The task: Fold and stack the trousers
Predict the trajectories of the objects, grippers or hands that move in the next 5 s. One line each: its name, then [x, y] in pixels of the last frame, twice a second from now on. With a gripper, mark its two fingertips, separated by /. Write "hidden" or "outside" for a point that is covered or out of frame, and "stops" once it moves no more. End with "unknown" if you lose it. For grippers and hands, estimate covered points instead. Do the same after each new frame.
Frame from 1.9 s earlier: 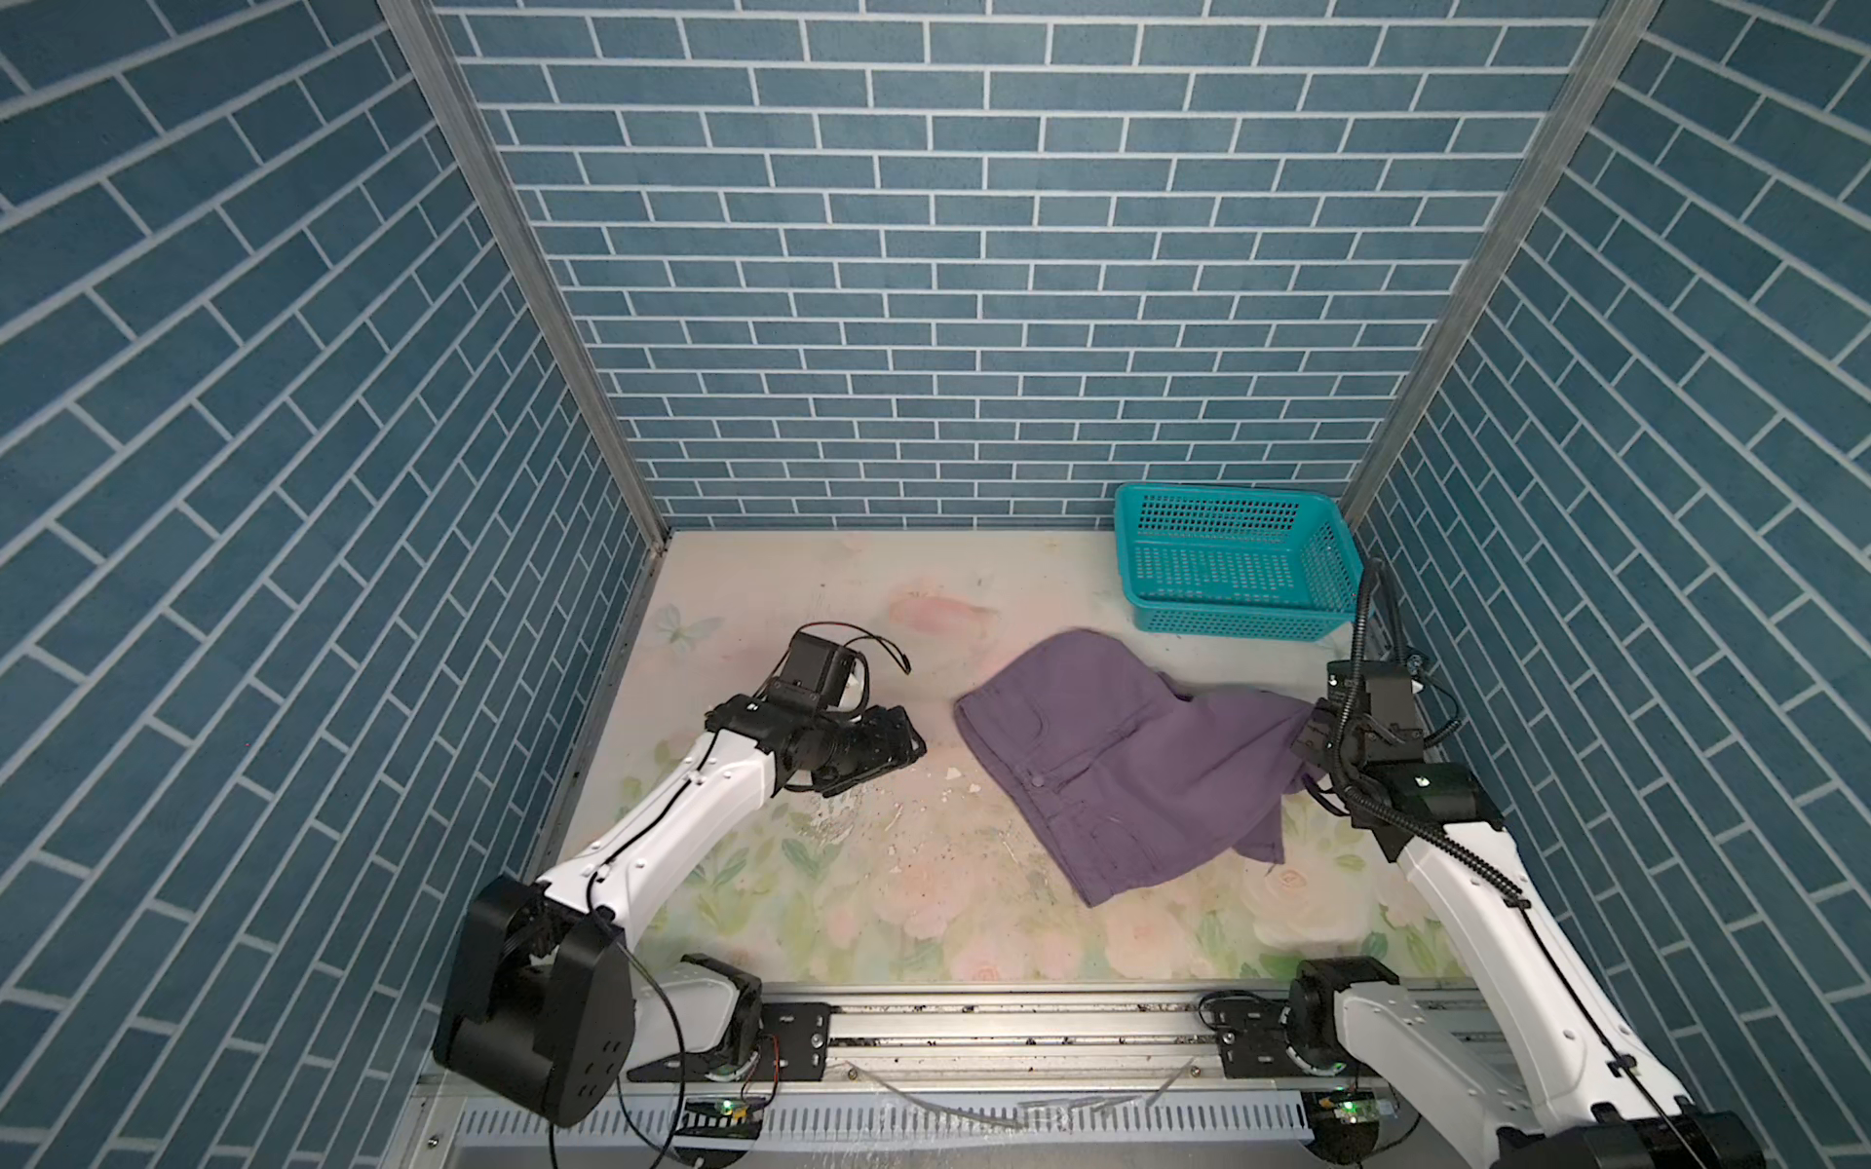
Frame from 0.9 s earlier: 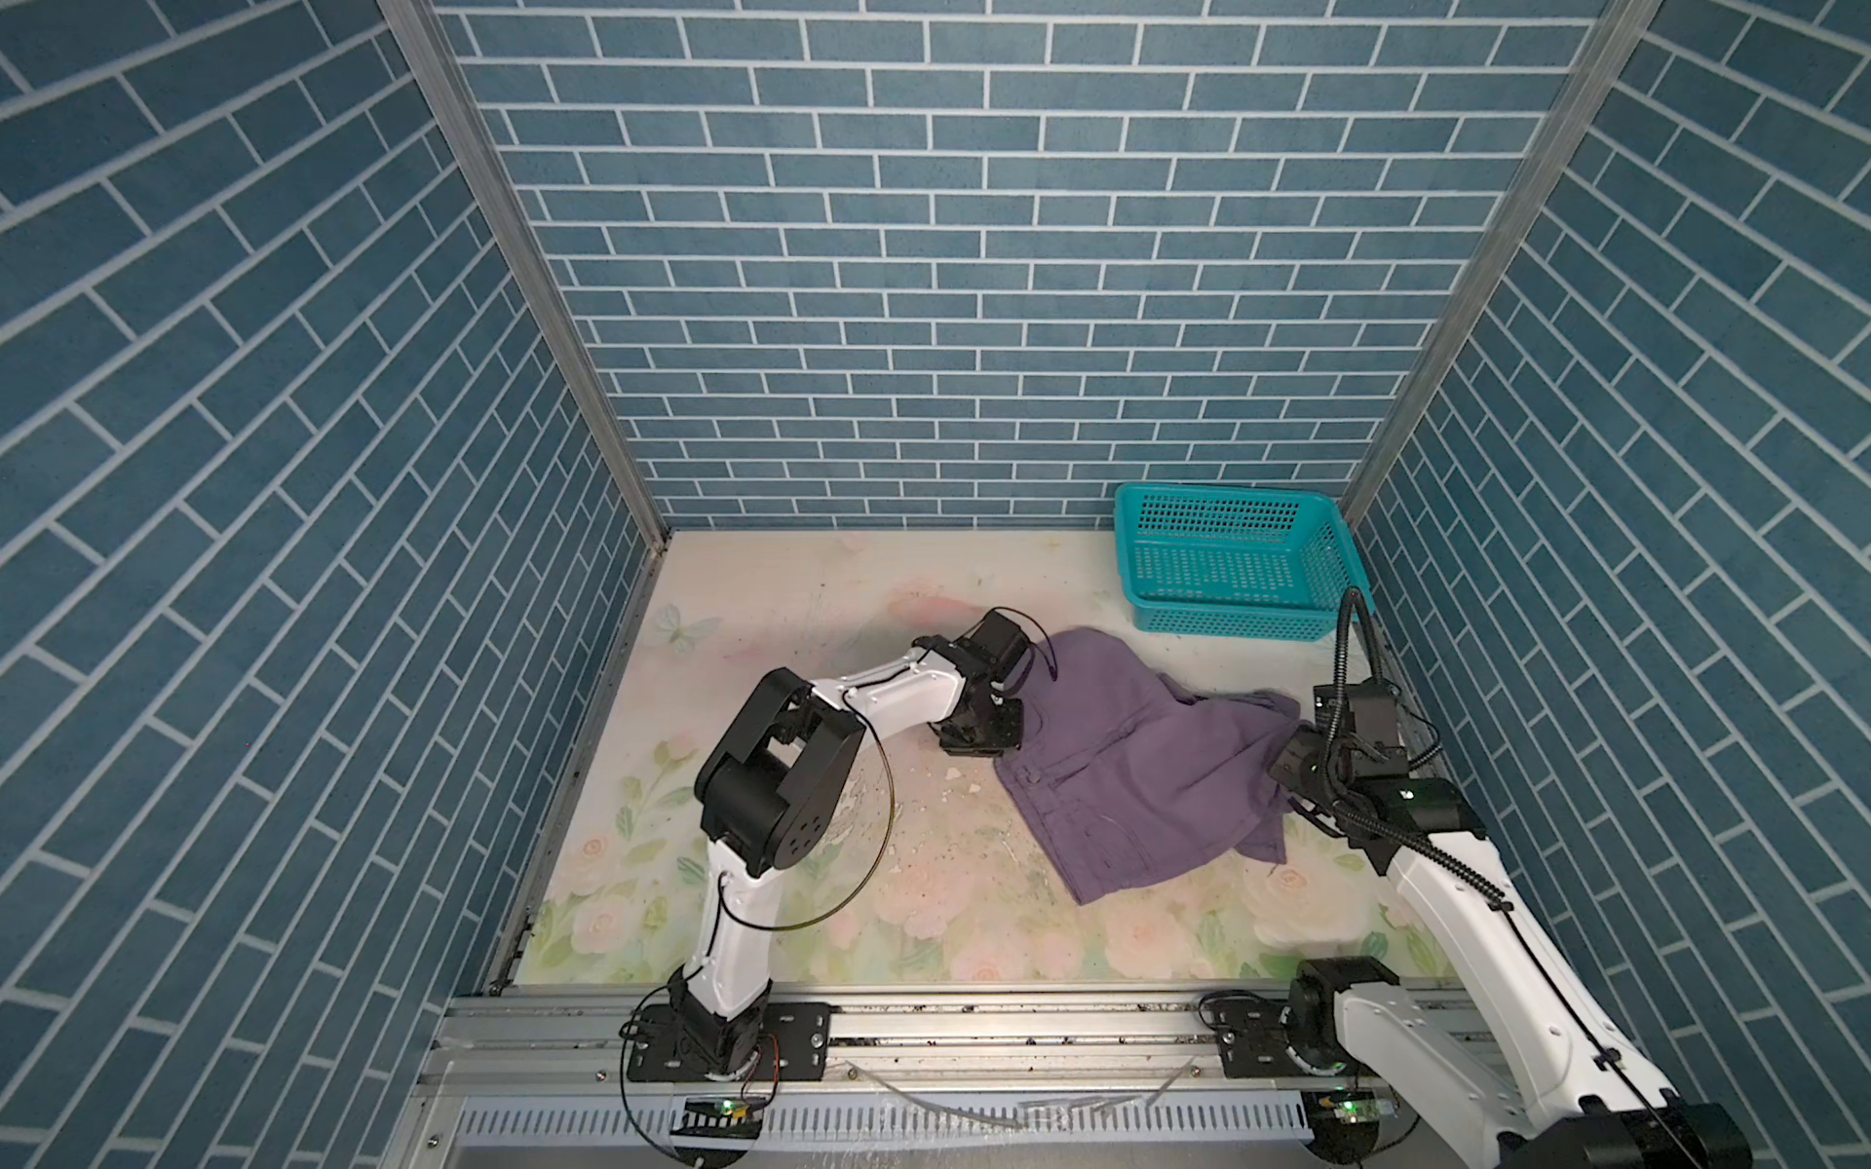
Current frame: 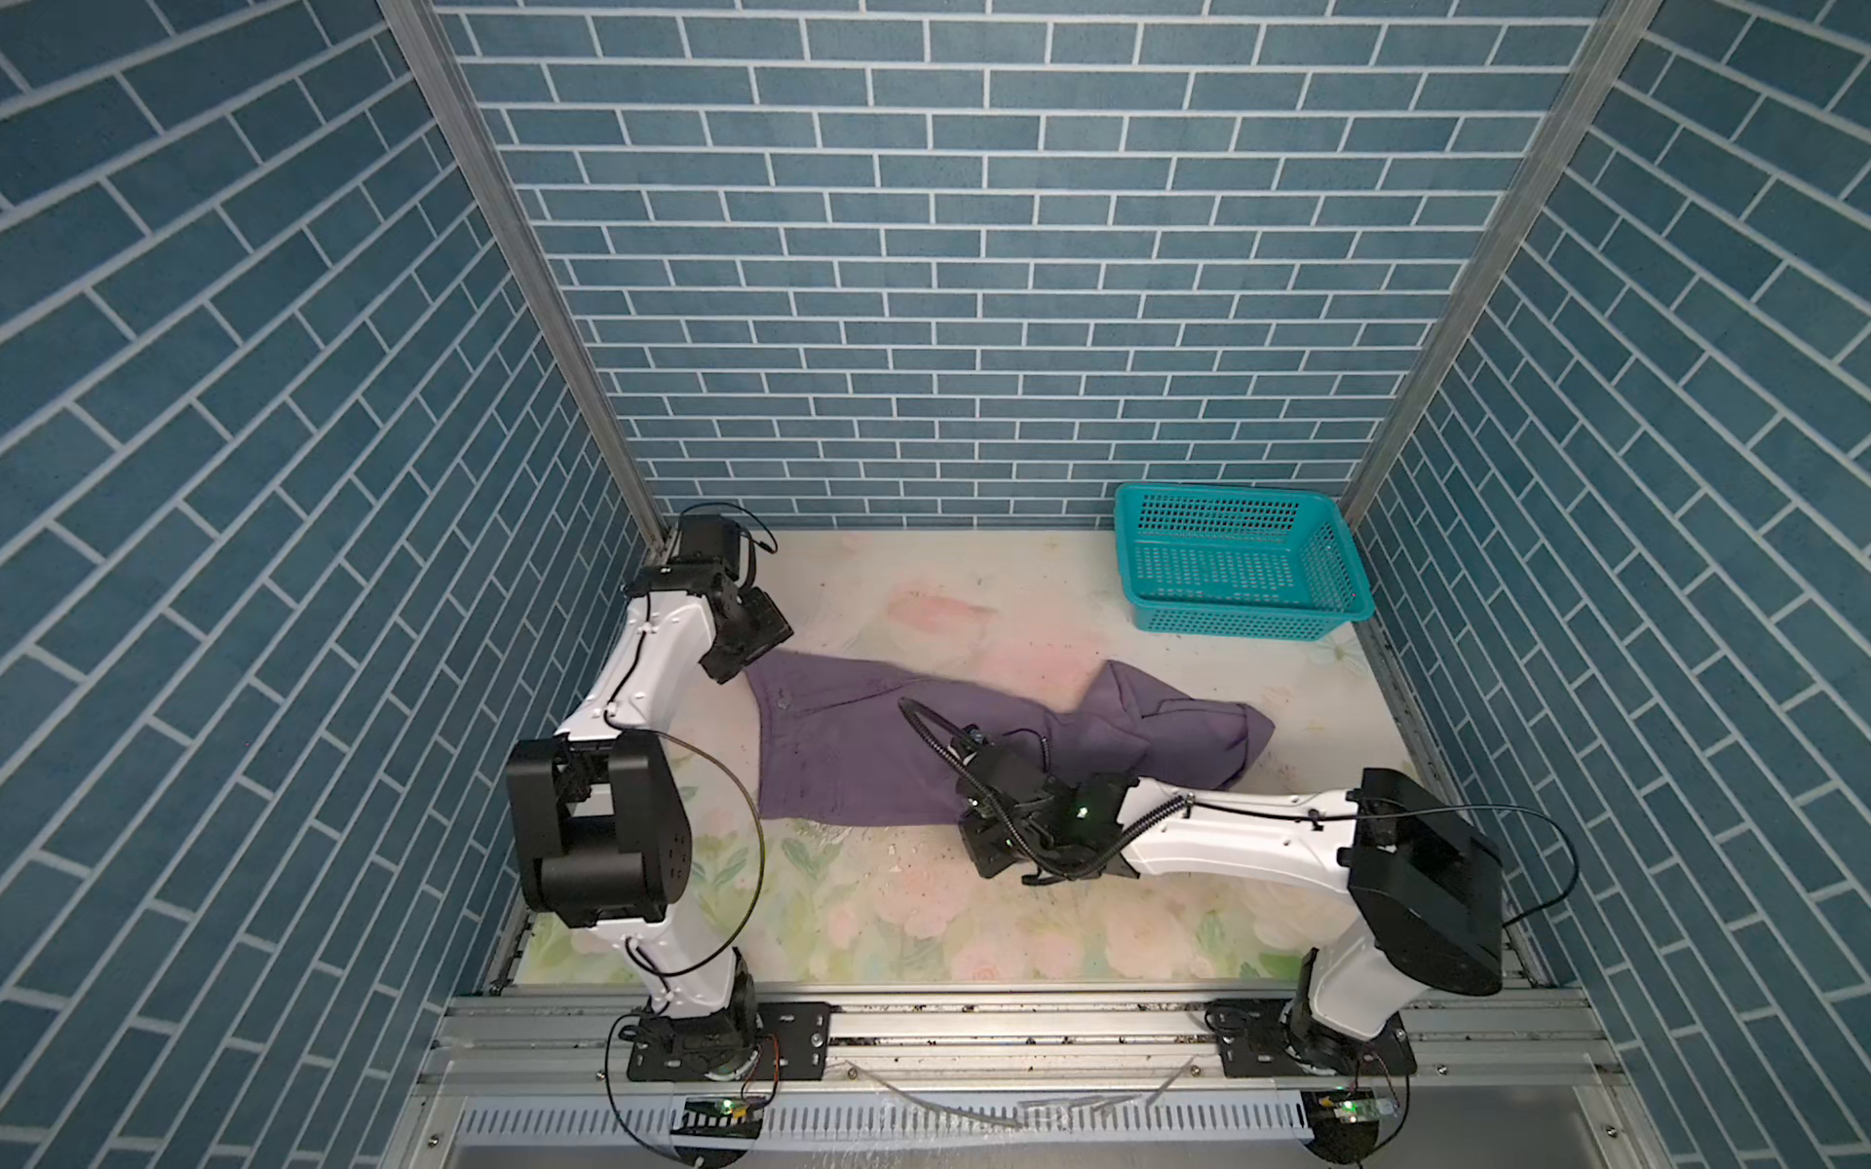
purple trousers: [982, 742] [991, 757] [987, 755] [981, 754] [996, 756] [1019, 767] [1021, 769] [1016, 769] [958, 769] [919, 760] [936, 760]
robot's left gripper: [743, 663]/[780, 636] [838, 768]/[874, 755] [801, 804]/[840, 787] [759, 816]/[800, 791] [756, 762]/[795, 737] [778, 770]/[822, 744] [773, 792]/[821, 765] [807, 769]/[809, 768] [669, 753]/[670, 752] [672, 802]/[674, 800] [681, 802]/[683, 800]
robot's right gripper: [962, 829]/[983, 817] [1126, 685]/[1149, 687] [1133, 723]/[1169, 734] [1116, 734]/[1124, 737] [1168, 701]/[1169, 701] [1176, 633]/[1209, 638] [1195, 710]/[1231, 718] [1212, 763]/[1213, 763] [1150, 766]/[1172, 777] [1120, 739]/[1121, 740] [1174, 611]/[1175, 611]

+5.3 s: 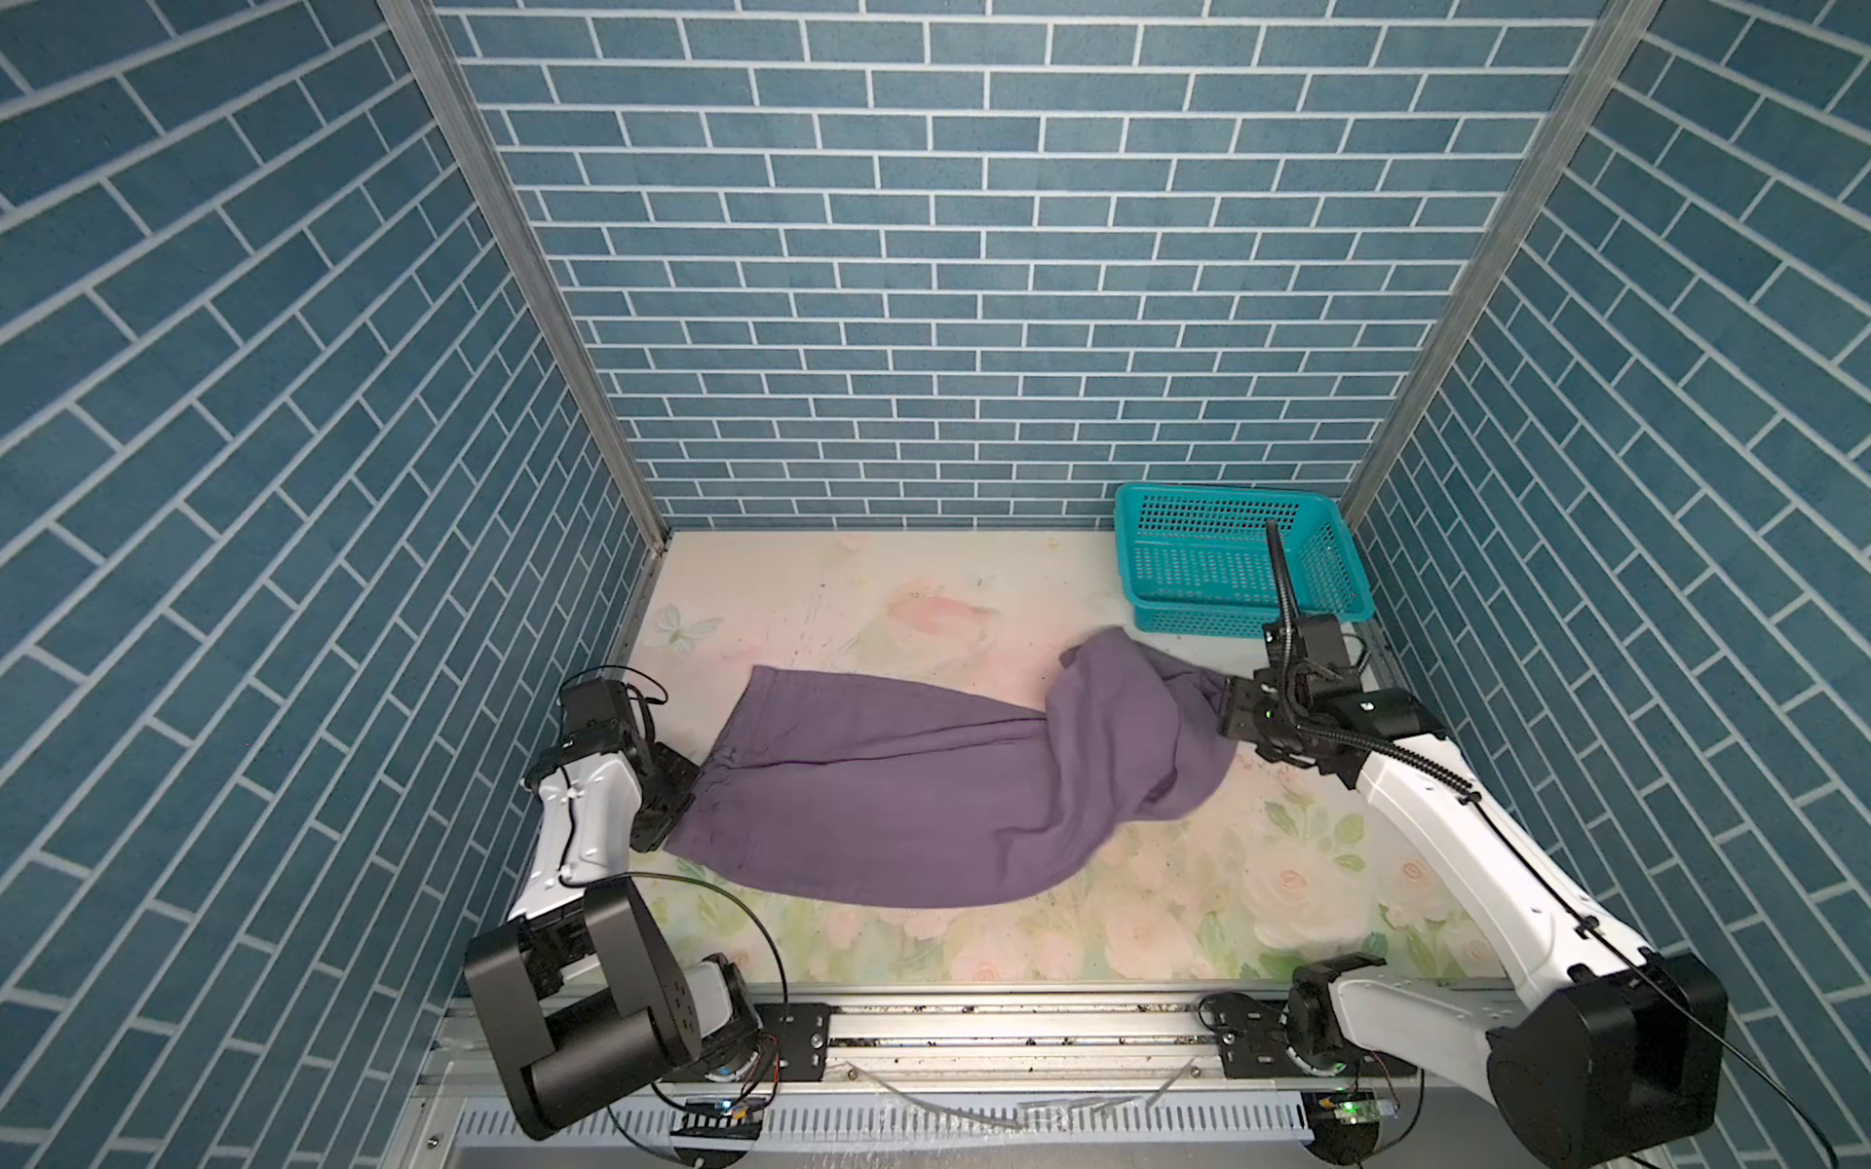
purple trousers: [953, 777] [953, 777] [953, 777] [969, 762] [994, 768] [1000, 795] stops
robot's left gripper: [678, 809]/[680, 807] [670, 810]/[676, 802] [670, 805]/[693, 775] [757, 793]/[781, 772] [766, 798]/[790, 778] [705, 818]/[725, 799] [685, 793]/[728, 757] [738, 763]/[780, 736] [745, 751]/[788, 724] stops
robot's right gripper: [1223, 705]/[1276, 718] [1201, 703]/[1212, 706] [1134, 695]/[1149, 696] [1168, 621]/[1169, 621] [1336, 696]/[1338, 697] [1244, 761]/[1283, 776] [1138, 690]/[1178, 691] [1160, 688]/[1161, 688] [1320, 737]/[1336, 746] [1274, 744]/[1301, 762] [1153, 748]/[1182, 754]

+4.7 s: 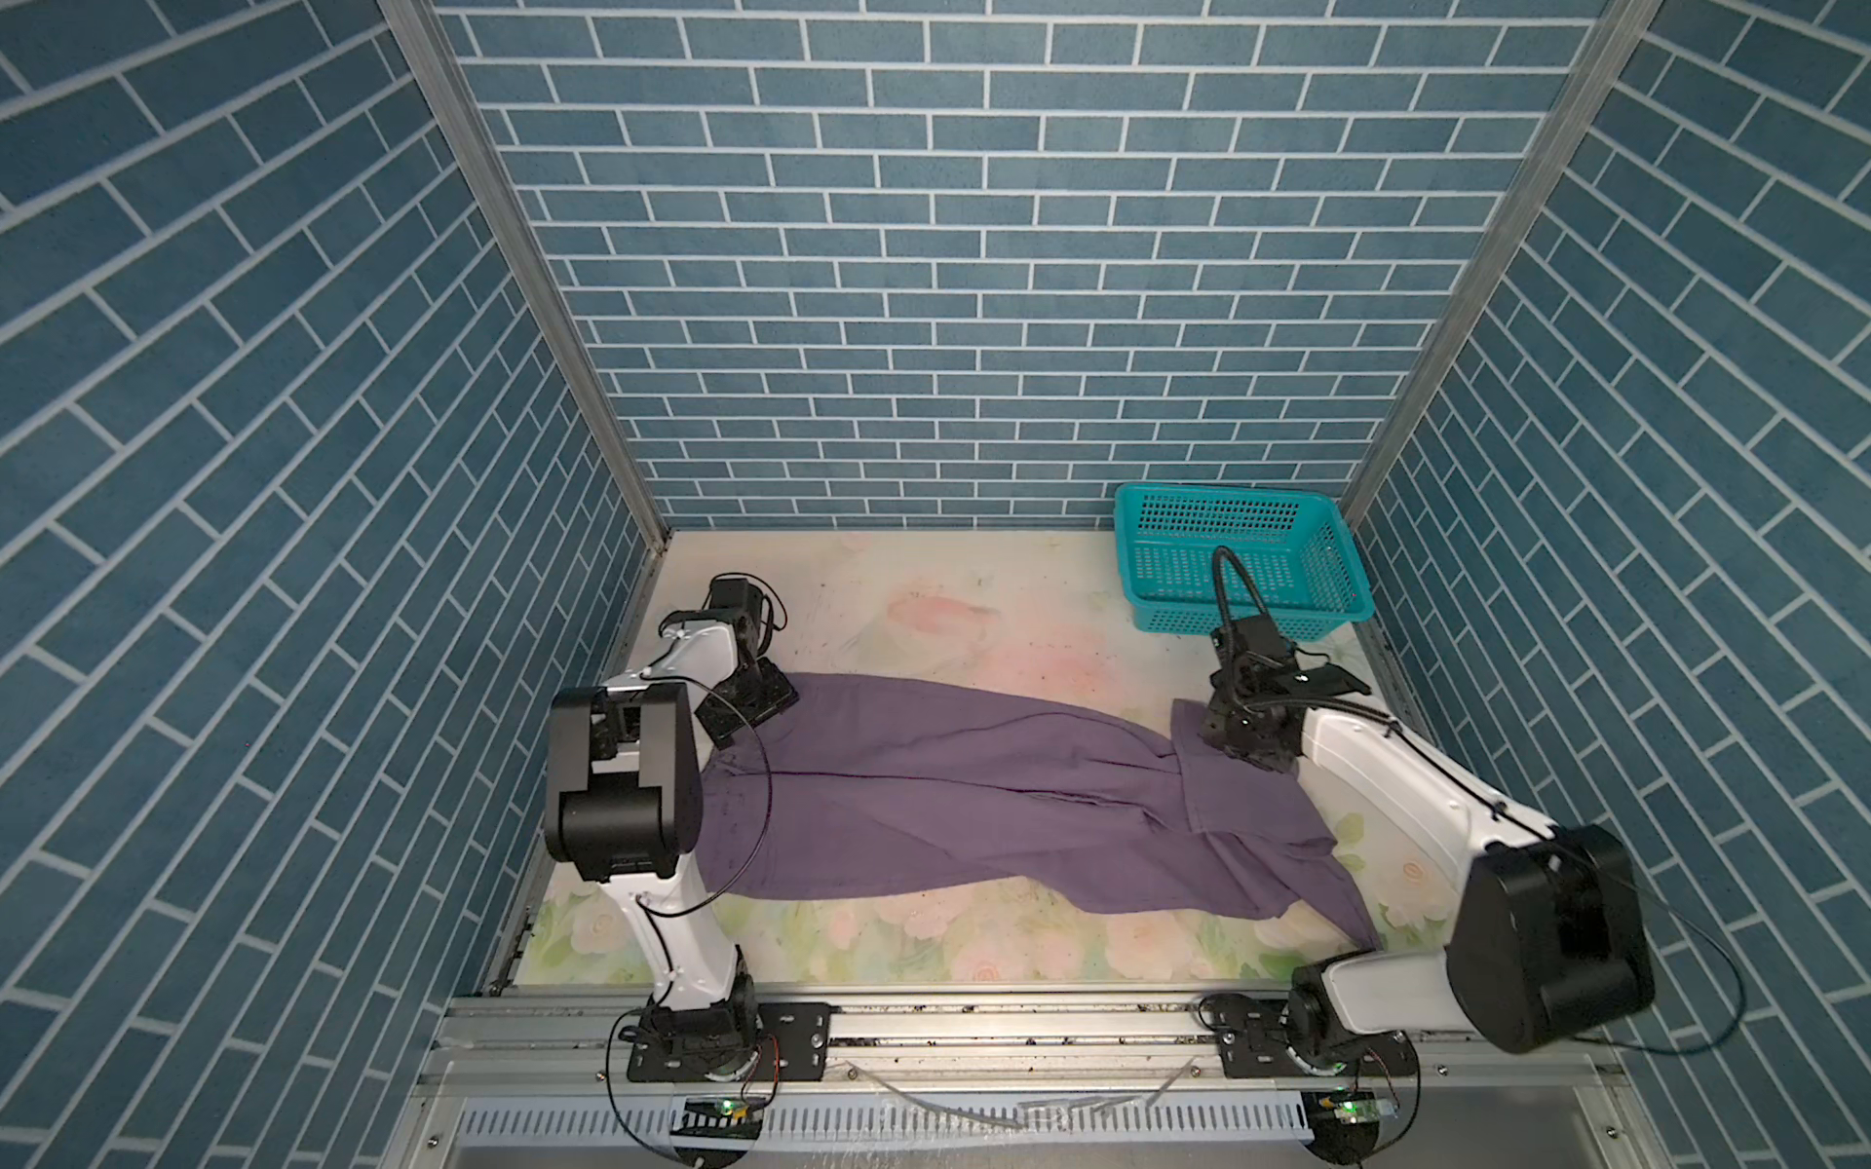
robot's left gripper: [734, 739]/[777, 711] [736, 739]/[783, 709] [734, 735]/[782, 707] [755, 719]/[756, 719] [699, 729]/[701, 728] [686, 714]/[691, 709] [710, 744]/[751, 705] [733, 798]/[765, 768] [730, 828]/[766, 788] [720, 785]/[757, 744] [732, 725]/[773, 688]
robot's right gripper: [1217, 731]/[1245, 743] [1154, 750]/[1184, 755] [1189, 749]/[1210, 751] [1229, 709]/[1231, 709] [1358, 601]/[1361, 602] [1316, 679]/[1318, 681] [1265, 674]/[1301, 691] [1213, 706]/[1255, 721] [1231, 751]/[1258, 761] [1202, 680]/[1225, 687] [1217, 665]/[1243, 674]

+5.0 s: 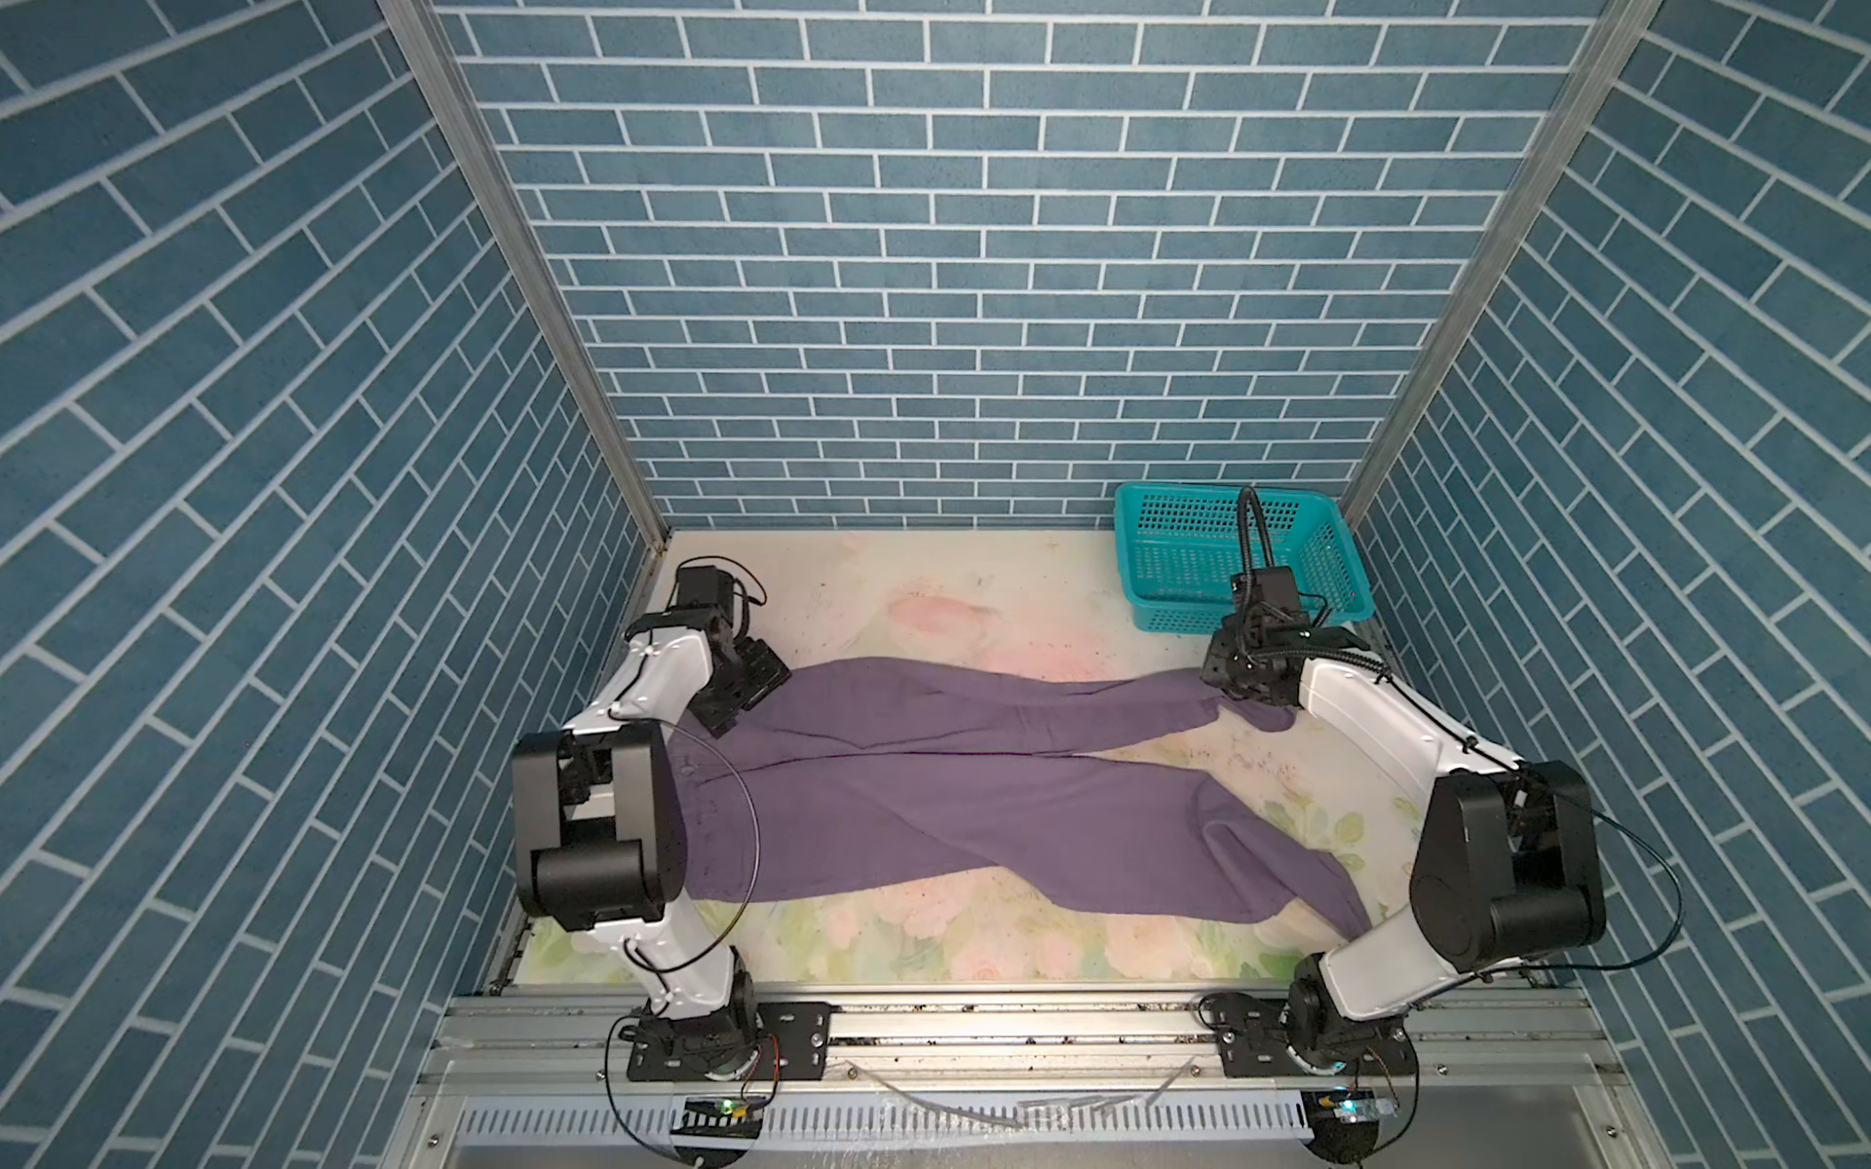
robot's left gripper: [737, 719]/[779, 683] [754, 723]/[801, 689] [774, 699]/[774, 699] [739, 627]/[763, 618] [743, 723]/[785, 705] [741, 775]/[789, 754] [735, 783]/[781, 759] [734, 784]/[780, 758] [713, 777]/[758, 752] [808, 690]/[855, 678] [813, 716]/[861, 706]
robot's right gripper: [1213, 666]/[1241, 676] [1125, 695]/[1158, 701] [1153, 675]/[1154, 675] [1153, 646]/[1172, 650] [1234, 678]/[1260, 686] [1274, 701]/[1317, 719] [1288, 677]/[1289, 678] [1334, 746]/[1364, 773] [1337, 727]/[1363, 752] [1291, 729]/[1328, 758] [1342, 756]/[1392, 802]

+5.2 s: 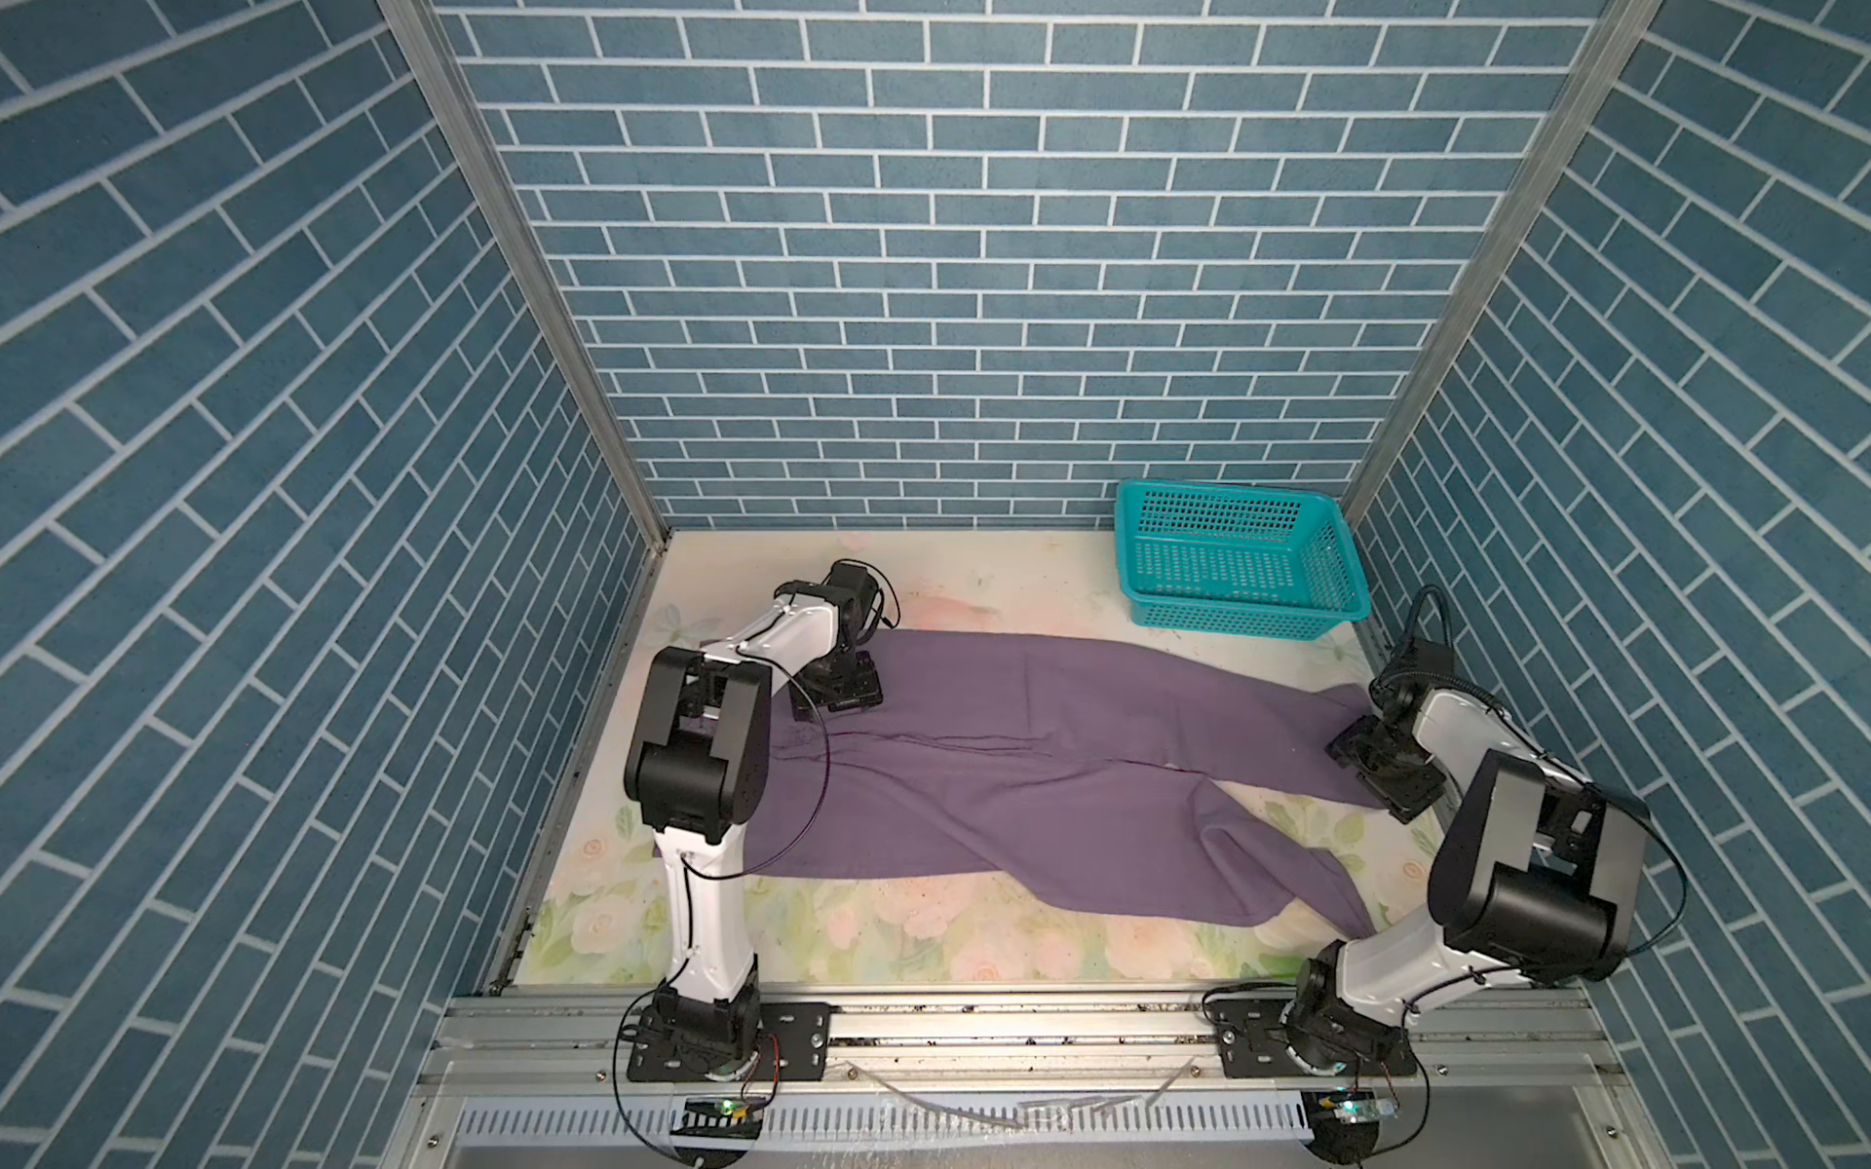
robot's left gripper: [813, 717]/[861, 706] [813, 728]/[859, 718] [807, 735]/[852, 723] [778, 747]/[821, 729] [720, 770]/[762, 743] [713, 732]/[758, 706] [677, 744]/[729, 712] [683, 829]/[734, 790] [690, 829]/[734, 792] [693, 827]/[728, 797] [679, 828]/[712, 798]
robot's right gripper: [1346, 767]/[1391, 809] [1351, 778]/[1355, 782] [1397, 656]/[1397, 657] [1378, 788]/[1379, 789] [1353, 805]/[1354, 807] [1308, 724]/[1317, 737] [1308, 732]/[1347, 776] [1233, 793]/[1274, 821] [1219, 832]/[1260, 855] [1222, 832]/[1224, 833] [1258, 720]/[1307, 741]

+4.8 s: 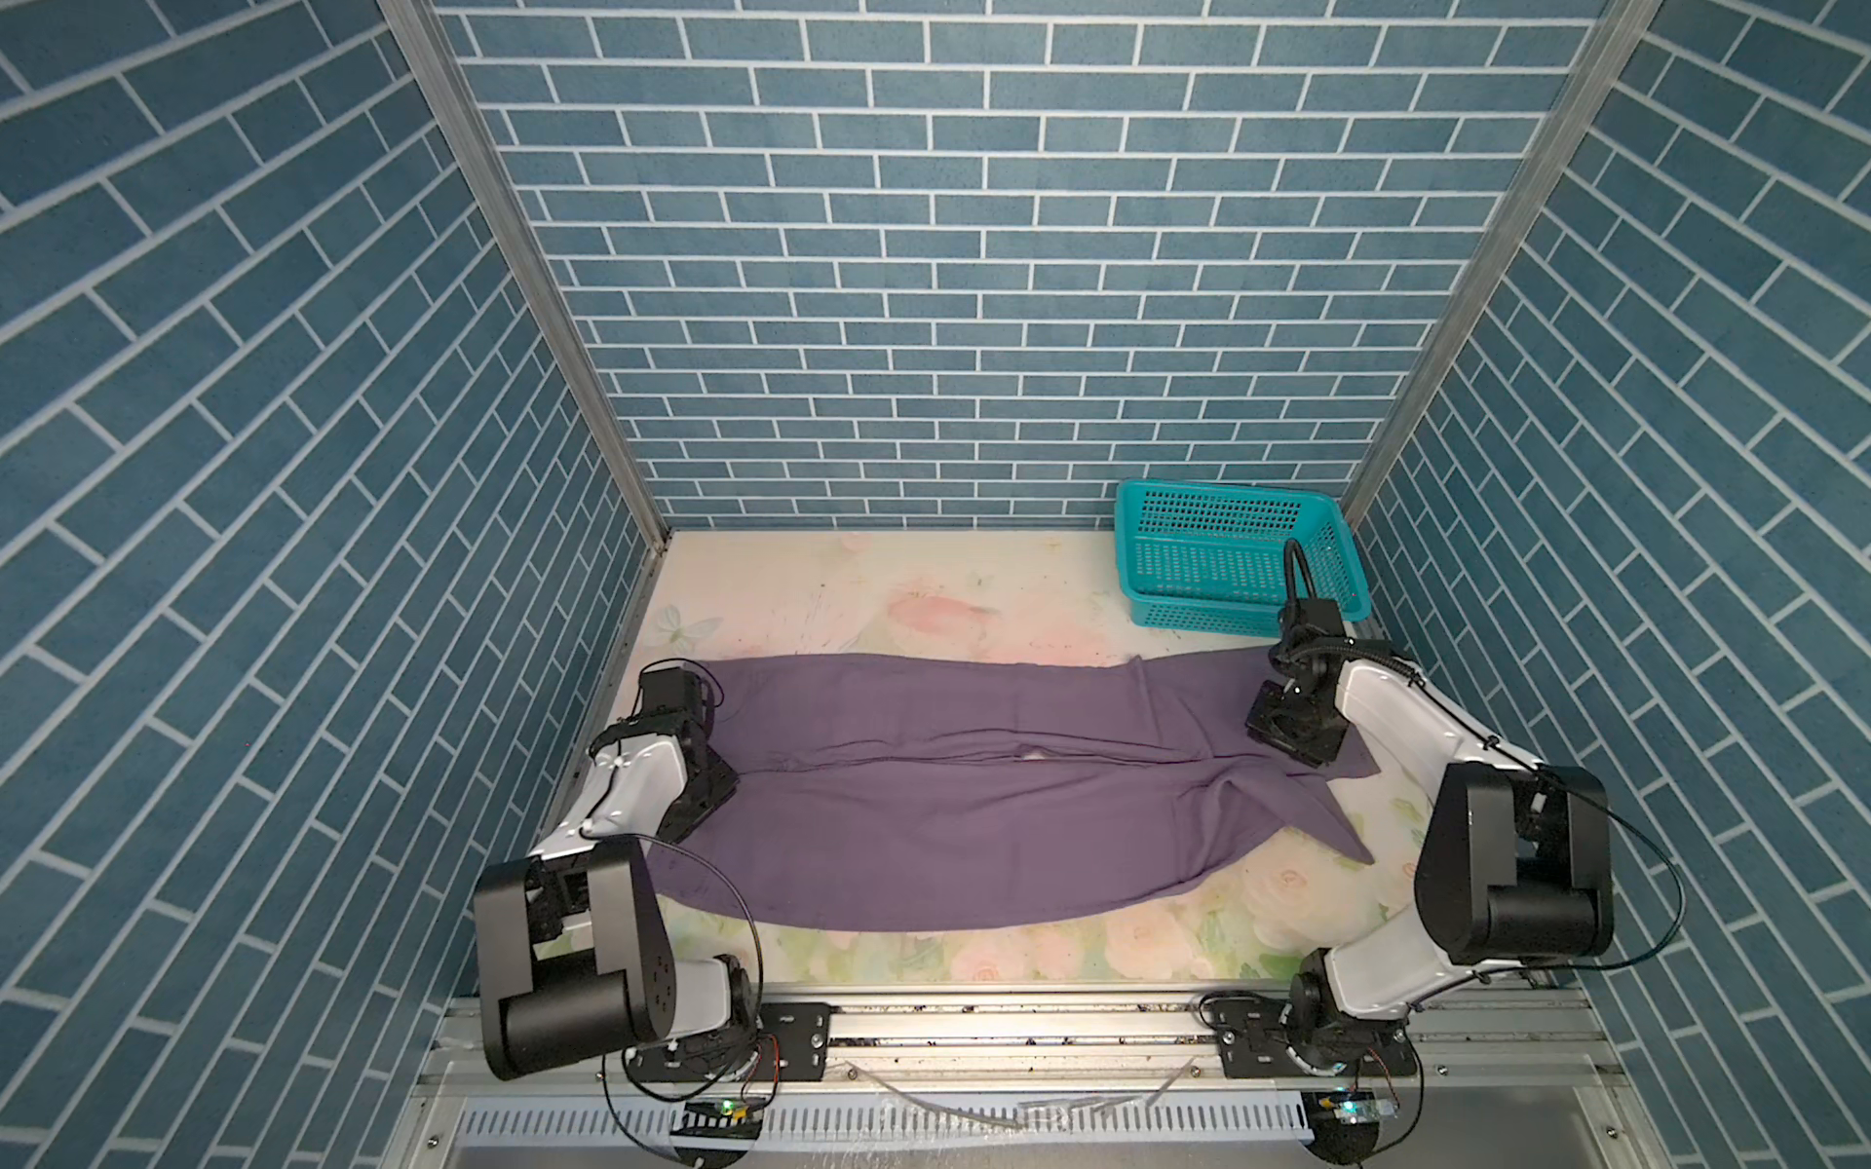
purple trousers: [994, 786] [994, 786] [994, 784] [994, 783] [994, 783] [994, 783] [1000, 785] [1013, 790] [1026, 794] stops
robot's right gripper: [1257, 738]/[1288, 753] [1275, 792]/[1318, 814] [1291, 840]/[1332, 865] [1296, 708]/[1320, 723] [1322, 814]/[1322, 815] [1276, 826]/[1302, 847] [1282, 809]/[1283, 810] [1357, 765]/[1358, 766] [1426, 867]/[1427, 868] [1402, 838]/[1439, 876] [1342, 799]/[1342, 799]

